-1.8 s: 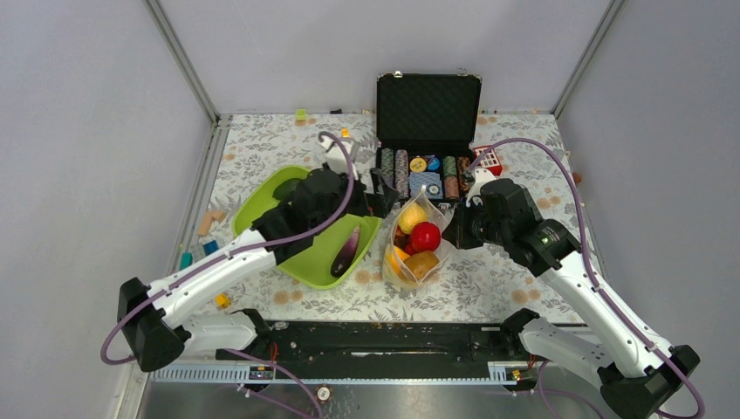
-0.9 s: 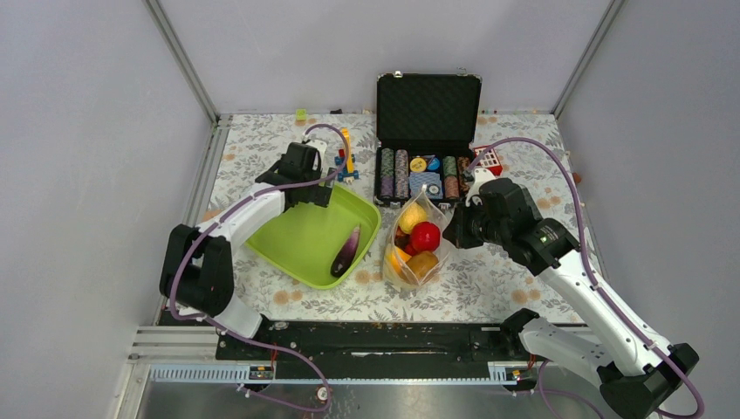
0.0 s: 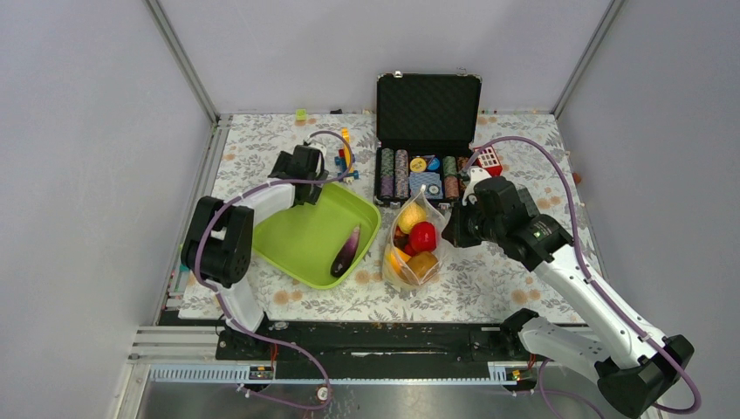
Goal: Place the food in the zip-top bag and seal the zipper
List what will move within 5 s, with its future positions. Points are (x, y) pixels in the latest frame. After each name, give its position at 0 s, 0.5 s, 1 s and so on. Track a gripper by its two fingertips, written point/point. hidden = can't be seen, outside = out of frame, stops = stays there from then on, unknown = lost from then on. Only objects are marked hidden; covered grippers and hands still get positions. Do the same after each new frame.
dark green avocado: hidden hidden hidden hidden (320, 168) (358, 190) (413, 224) (424, 239) (416, 245) (407, 246) (398, 247)
robot's left gripper: (276, 181)/(304, 193) (283, 183)/(305, 193) (284, 184)/(303, 193) (281, 185)/(302, 192) (292, 183)/(314, 183) (342, 176)/(357, 184) (410, 221)/(418, 238) (418, 237)/(430, 253) (411, 235)/(433, 258) (377, 221)/(404, 241) (337, 202)/(371, 212)

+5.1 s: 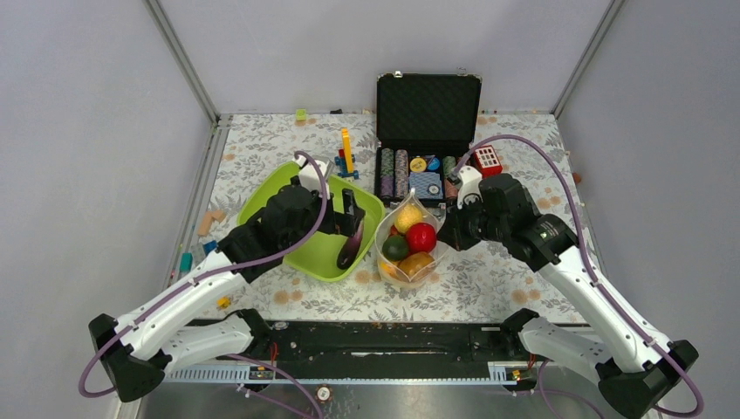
clear zip-top bag: (410, 242) (412, 253) (419, 250) (429, 240) (426, 243) (424, 246) (407, 253) (393, 259) (396, 259) (400, 259) (403, 260)
dark green avocado: (395, 248) (398, 265) (410, 268) (411, 254) (410, 257) (409, 261) (390, 265) (373, 269) (377, 267) hidden hidden
purple eggplant: (350, 244) (350, 244) (350, 244) (350, 244) (350, 243) (346, 244) (348, 229) (353, 215) (395, 230) (403, 245) (405, 259)
yellow pear-shaped fruit: (408, 219) (403, 233) (402, 235) (413, 219) (414, 223) (413, 228) (401, 234) (390, 238) (394, 238) stops
round red fruit: (421, 237) (421, 244) (426, 234) (433, 221) (434, 227) (431, 231) (417, 239) (404, 247) (409, 245) stops
brown potato: (416, 265) (425, 273) (434, 263) (433, 248) (431, 254) (430, 259) (411, 266) (394, 272) (399, 272) (405, 276) (415, 277)
bright orange fruit: (391, 266) (402, 280) (421, 277) (449, 253) (451, 256) (451, 260) (430, 273) (412, 285) (416, 285) (420, 286) (424, 288)
robot's left gripper: (331, 202)/(364, 212) (346, 199)/(371, 223) (332, 205)/(357, 215) (337, 233)/(358, 237) (344, 243)/(364, 248) (347, 244)/(357, 246) (343, 224)/(354, 225) (352, 218)/(360, 222) (392, 236)/(399, 243) (399, 248)/(407, 256) (396, 269)/(402, 278)
robot's right gripper: (437, 236)/(437, 236) (436, 237)/(436, 237) (433, 222)/(433, 222) (436, 210)/(436, 210) (436, 214)/(436, 214) (437, 216)/(437, 216) (424, 221)/(424, 221) (416, 230)/(416, 230) (424, 229)/(424, 229) stops

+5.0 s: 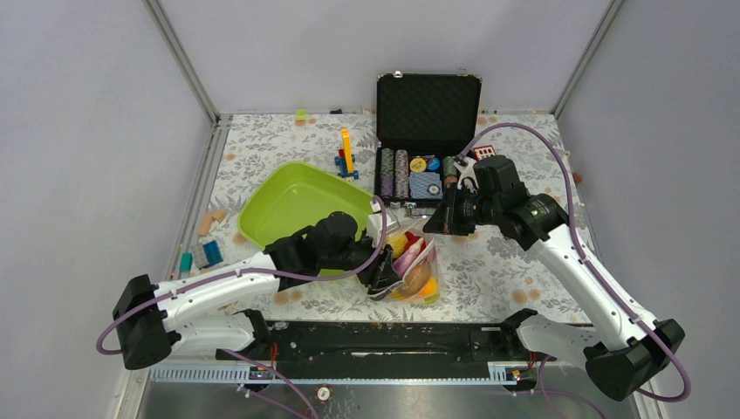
clear zip-top bag: (404, 260) (403, 259) (403, 259) (404, 257) (406, 246) (403, 244) (399, 244) (403, 243) (421, 244) (432, 244) (432, 244)
dark green avocado: hidden hidden (381, 269) (384, 265) (390, 258) (387, 259) (384, 259) (389, 258) (413, 259) (430, 261) (436, 264)
purple eggplant: (405, 260) (401, 259) (394, 261) (399, 257) (405, 251) (402, 250) (400, 250) (403, 247) (418, 238) (429, 232) (432, 229)
yellow pear-shaped fruit: (398, 243) (398, 240) (398, 239) (401, 235) (395, 228) (393, 228) (392, 226) (394, 227) (401, 236) (407, 246) (410, 260)
round red fruit: (413, 244) (414, 245) (415, 247) (418, 248) (421, 238) (416, 236) (412, 235) (414, 234) (428, 230) (434, 232) (431, 242)
brown potato: (416, 277) (413, 277) (411, 275) (413, 274) (418, 264) (413, 264) (409, 263) (415, 259) (443, 244) (458, 235) (454, 237)
bright orange fruit: (424, 288) (424, 286) (425, 285) (426, 285) (429, 273) (423, 273) (419, 273) (423, 271) (442, 268) (455, 265) (458, 262)
robot's left gripper: (396, 271)/(402, 280) (390, 254)/(411, 277) (364, 222)/(394, 241) (392, 220)/(404, 226) (395, 208)/(397, 209) (392, 209)/(394, 209) (390, 208)/(392, 208) (389, 207)/(391, 207) (386, 207)/(388, 207) (387, 231)/(390, 232) (379, 258)/(388, 261)
robot's right gripper: (425, 228)/(425, 228) (423, 229)/(423, 229) (424, 231)/(424, 231) (428, 241)/(429, 241) (437, 246)/(453, 241) (426, 259)/(449, 254) (414, 262)/(438, 256) (409, 265)/(429, 261) (448, 268)/(448, 268) (481, 224)/(481, 224) (468, 224)/(468, 224)

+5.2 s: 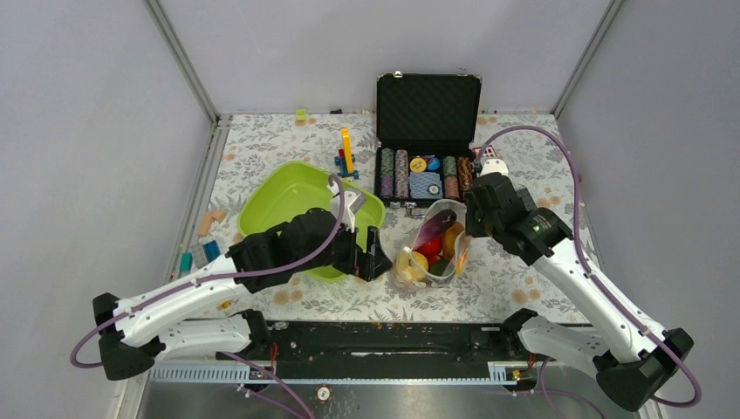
clear zip-top bag: (432, 244) (433, 242) (434, 241) (436, 243) (436, 244) (434, 246) (431, 250) (427, 255) (425, 259) (425, 262) (426, 268)
dark green avocado: (438, 265) (438, 262) (440, 265) (443, 268) (441, 271) (440, 272) (434, 274) (428, 274) (426, 276) (428, 280) (429, 284)
purple eggplant: (434, 228) (434, 225) (435, 225) (438, 228) (437, 231) (438, 233) (435, 239) (432, 246) (434, 252) (439, 258) (440, 266)
brown potato: (452, 238) (448, 237) (447, 240) (447, 245) (448, 247) (449, 246) (450, 247) (449, 248) (449, 251) (454, 257) (456, 264)
bright orange fruit: (459, 260) (457, 257) (457, 260) (458, 263) (458, 265) (457, 266) (454, 269) (448, 273) (445, 276) (444, 281) (441, 290)
robot's left gripper: (363, 251)/(392, 264) (366, 248)/(386, 277) (387, 231)/(404, 258) (405, 238)/(415, 266) (412, 238)/(426, 266) (419, 237)/(426, 250) (411, 247)/(411, 248) (402, 249)/(402, 249) (407, 247)/(407, 248) (409, 255)/(409, 256) (411, 261)/(411, 262)
robot's right gripper: (469, 220)/(469, 220) (467, 215)/(467, 215) (465, 217)/(465, 217) (466, 220)/(466, 220) (465, 224)/(465, 224) (464, 225)/(464, 225) (474, 226)/(474, 226) (479, 230)/(479, 230) (447, 225)/(470, 213) (405, 250)/(408, 225) (400, 259)/(399, 244)

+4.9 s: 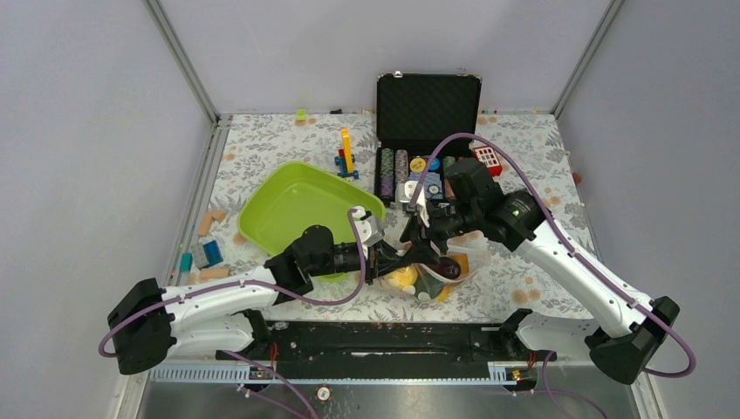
dark green avocado: (429, 284) (428, 285) (425, 286) (418, 285) (418, 285) (419, 284) (417, 282) stops
purple eggplant: (441, 266) (440, 267) (436, 265) (431, 262) (430, 262) (429, 261) stops
yellow pear-shaped fruit: (401, 275) (401, 275) (398, 274) (393, 271) (393, 273) (392, 273) (390, 272) stops
bright orange fruit: (442, 289) (441, 290) (438, 292) (433, 295) (432, 295) stops
robot's left gripper: (411, 260)/(411, 261) (411, 261)/(411, 262) (405, 258)/(405, 258) (397, 248)/(405, 268) (399, 250)/(404, 263) (403, 255)/(404, 255) (399, 252)/(399, 252) (387, 250)/(387, 250) (390, 247)/(391, 249) (394, 239)/(406, 270) (397, 245)/(405, 271)
robot's right gripper: (401, 261)/(400, 241) (398, 253)/(398, 253) (404, 250)/(404, 250) (396, 250)/(396, 250) (394, 252)/(394, 252) (394, 251)/(394, 251) (395, 248)/(395, 248) (389, 247)/(389, 247) (388, 248)/(388, 248) (391, 249)/(391, 249) (393, 252)/(393, 252)

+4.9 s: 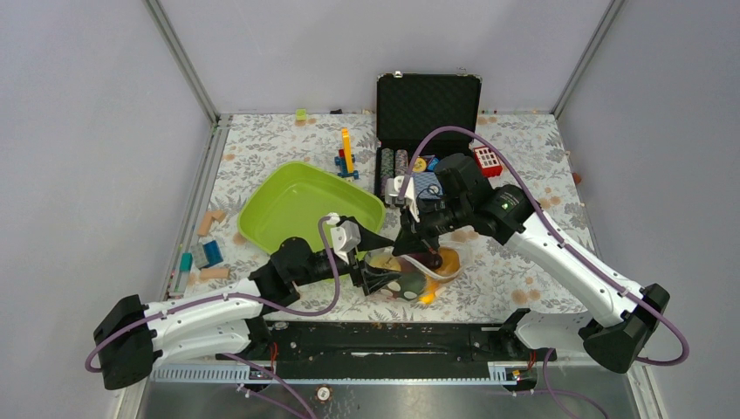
clear zip-top bag: (415, 272) (414, 273) (414, 273) (412, 273) (407, 273) (404, 271) (403, 268) (402, 263) (404, 260) (408, 259) (410, 258)
dark green avocado: (412, 284) (414, 284) (415, 284) (414, 283) (412, 279) (408, 276) (406, 272) (405, 267) (406, 263) (409, 261) (412, 260)
purple eggplant: (425, 258) (424, 258) (425, 260) (423, 261) (414, 261) (408, 259) (407, 256) (406, 252) (408, 249) (411, 247) (414, 247)
brown potato: (446, 260) (446, 258) (447, 259) (446, 259) (440, 259) (436, 258) (434, 254) (434, 249) (434, 247) (438, 247) (441, 247)
bright orange fruit: (427, 294) (429, 294) (430, 294) (430, 292) (428, 287) (427, 283) (426, 279) (425, 275) (426, 273) stops
robot's left gripper: (395, 244)/(404, 272) (401, 245)/(407, 266) (405, 255)/(407, 268) (408, 262)/(408, 263) (398, 259)/(398, 259) (388, 255)/(388, 255) (378, 253)/(378, 253) (371, 251)/(371, 251) (364, 246)/(364, 247) (364, 246)/(365, 246) (354, 226)/(371, 243)
robot's right gripper: (393, 251)/(393, 251) (392, 254)/(392, 254) (393, 253)/(393, 253) (397, 254)/(397, 254) (400, 250)/(400, 250) (419, 244)/(419, 244) (436, 235)/(436, 235) (447, 228)/(447, 228) (454, 227)/(454, 227) (472, 226)/(472, 226) (484, 223)/(484, 223)

